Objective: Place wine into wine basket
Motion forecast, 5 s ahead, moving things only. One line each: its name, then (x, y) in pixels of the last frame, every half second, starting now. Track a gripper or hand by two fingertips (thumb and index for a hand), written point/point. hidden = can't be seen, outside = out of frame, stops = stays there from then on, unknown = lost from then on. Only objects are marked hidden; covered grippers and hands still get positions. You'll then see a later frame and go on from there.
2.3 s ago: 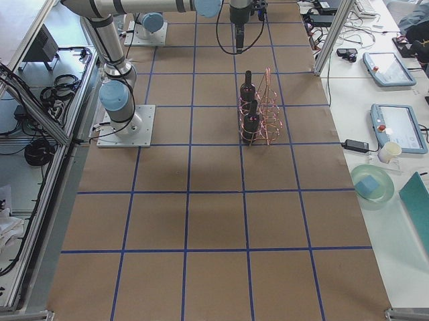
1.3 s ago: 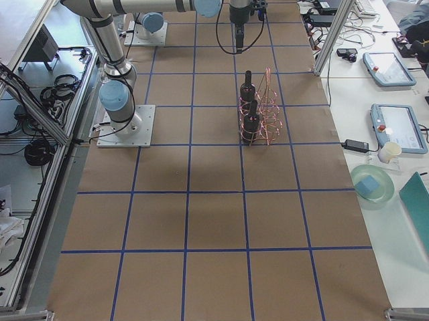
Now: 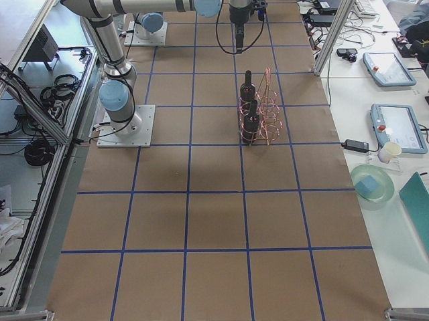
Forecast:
dark wine bottle: hidden hidden hidden (236, 33) (221, 41) (220, 42) (217, 44) stops
robot's left gripper: outside outside outside/(254, 2) (236, 17)/(238, 20) (224, 24)/(225, 27) (224, 26)/(225, 29) (223, 27)/(224, 30) (222, 24)/(224, 30) (229, 4)/(232, 12) outside outside
robot's right gripper: (239, 40)/(239, 54) (239, 40)/(239, 54) (239, 40)/(239, 54) (239, 41)/(239, 54) (239, 40)/(239, 54) (239, 40)/(239, 54) (239, 40)/(239, 53) (239, 38)/(239, 51) (240, 36)/(240, 50) (240, 20)/(238, 32) (233, 11)/(228, 22)

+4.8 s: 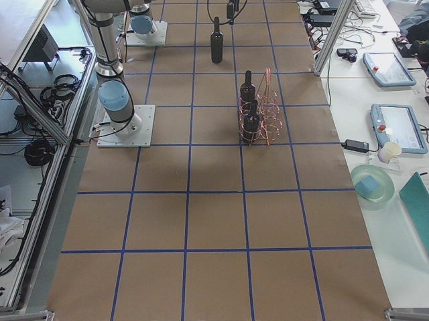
dark wine bottle: (217, 44) (217, 44) (217, 44) (217, 44) (217, 44) (217, 45) (221, 50) (225, 55) (230, 79) (240, 84) (249, 89)
robot's right gripper: (236, 14)/(231, 26) (231, 12)/(225, 22) (224, 19)/(220, 28) (221, 22)/(217, 30) (218, 25)/(216, 29) (218, 25)/(217, 28) (223, 21)/(221, 25) (227, 33)/(226, 37) (232, 56)/(232, 62) (247, 61)/(247, 66) (256, 66)/(256, 72)

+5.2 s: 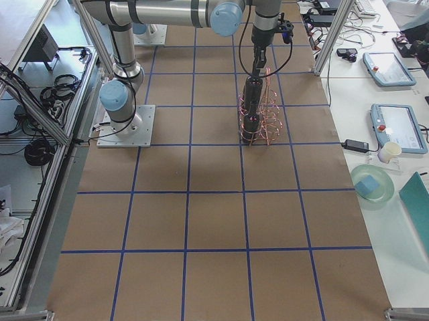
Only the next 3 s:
dark wine bottle: (253, 92) (253, 97) (253, 102) (252, 106) stops
human hand: outside outside outside outside (391, 13)/(387, 11) (387, 20)/(383, 19) (387, 25)/(383, 23)
robot's right gripper: (256, 67)/(257, 73) (257, 70)/(258, 76) (257, 73)/(258, 79) (257, 81)/(259, 87) (259, 80)/(261, 88) (259, 66)/(264, 81) (246, 40)/(250, 55)

